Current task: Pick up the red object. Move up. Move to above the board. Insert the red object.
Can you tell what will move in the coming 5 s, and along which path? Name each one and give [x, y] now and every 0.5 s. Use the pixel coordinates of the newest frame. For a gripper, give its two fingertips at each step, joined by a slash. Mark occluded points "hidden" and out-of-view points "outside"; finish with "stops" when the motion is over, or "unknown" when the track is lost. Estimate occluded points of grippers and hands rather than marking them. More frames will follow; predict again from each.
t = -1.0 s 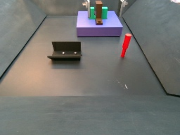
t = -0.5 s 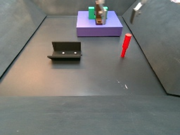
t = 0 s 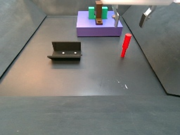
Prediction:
red peg: [126, 45] [126, 45] [126, 45] [127, 45] [129, 45] [130, 42] [131, 40] [135, 29] [140, 14] hidden hidden
gripper: [115, 25]/[139, 26] [118, 34]/[141, 35] [118, 39]/[139, 39] [122, 42]/[135, 42] [124, 42]/[134, 42] [124, 41]/[133, 42] [124, 43]/[134, 43] [128, 30]/[138, 30] outside outside outside

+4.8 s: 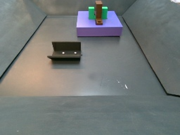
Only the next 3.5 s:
red peg: hidden hidden hidden hidden hidden [100, 10] [98, 13] [98, 15]
gripper: outside outside outside outside [95, 0]/outside [95, 7]/[103, 6] [93, 9]/[101, 9] [93, 14]/[100, 13]

